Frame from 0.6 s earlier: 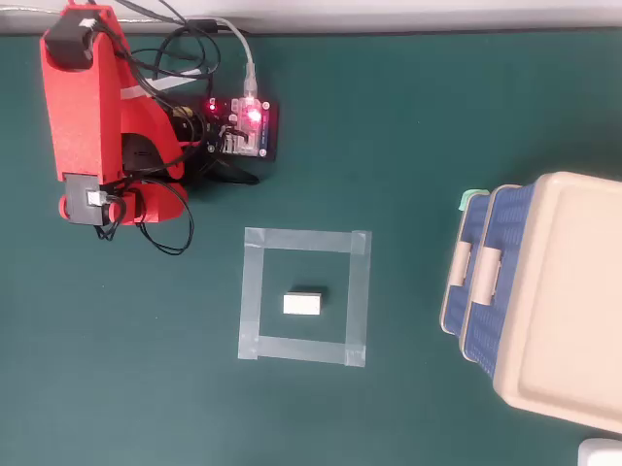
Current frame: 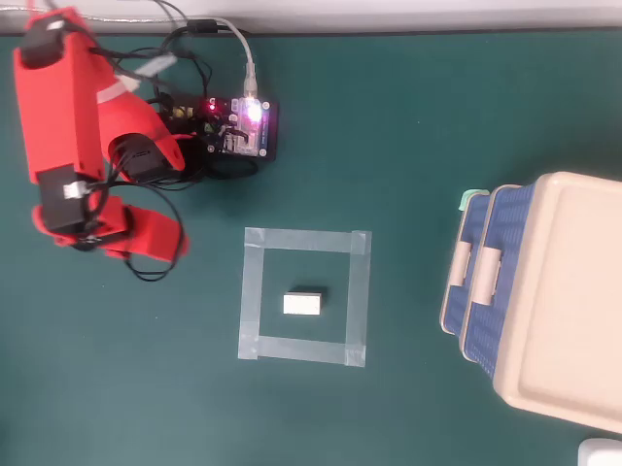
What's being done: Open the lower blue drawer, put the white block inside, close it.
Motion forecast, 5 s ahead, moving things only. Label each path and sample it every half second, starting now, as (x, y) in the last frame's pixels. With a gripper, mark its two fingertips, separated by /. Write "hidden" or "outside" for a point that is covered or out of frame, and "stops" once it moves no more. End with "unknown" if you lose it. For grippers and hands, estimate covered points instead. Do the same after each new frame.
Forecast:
white block: (302, 303) (302, 303) (302, 303) (302, 303) (302, 303) (302, 303) (302, 303) (302, 303) (302, 303) (368, 269) (412, 250)
blue drawer with beige handle: (525, 277) (525, 277) (525, 277) (525, 277) (477, 267) (430, 258) stops
gripper: (204, 238)/(178, 254) (329, 229)/(338, 243) (434, 255)/(440, 265) (463, 250)/(471, 257) (442, 251)/(445, 253) (353, 238)/(360, 243) (266, 291)/(290, 303) (274, 310)/(301, 314) (289, 313)/(308, 316) (281, 312)/(290, 314) (403, 260)/(413, 257)

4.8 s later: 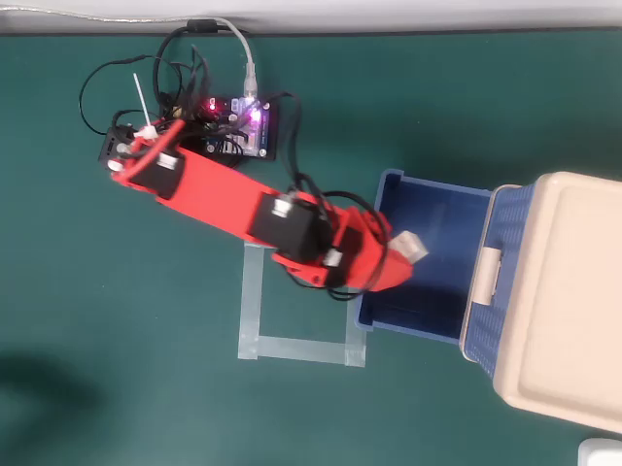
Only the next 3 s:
white block: (408, 249) (417, 253) (427, 258) hidden hidden hidden hidden
blue drawer with beige handle: (430, 258) (439, 260) (449, 262) (496, 271) (525, 277) stops
gripper: (387, 265)/(397, 263) (372, 257)/(398, 250) (301, 218)/(322, 239) (436, 262)/(458, 282) (346, 285)/(364, 314) (177, 267)/(149, 259) (197, 216)/(173, 205)

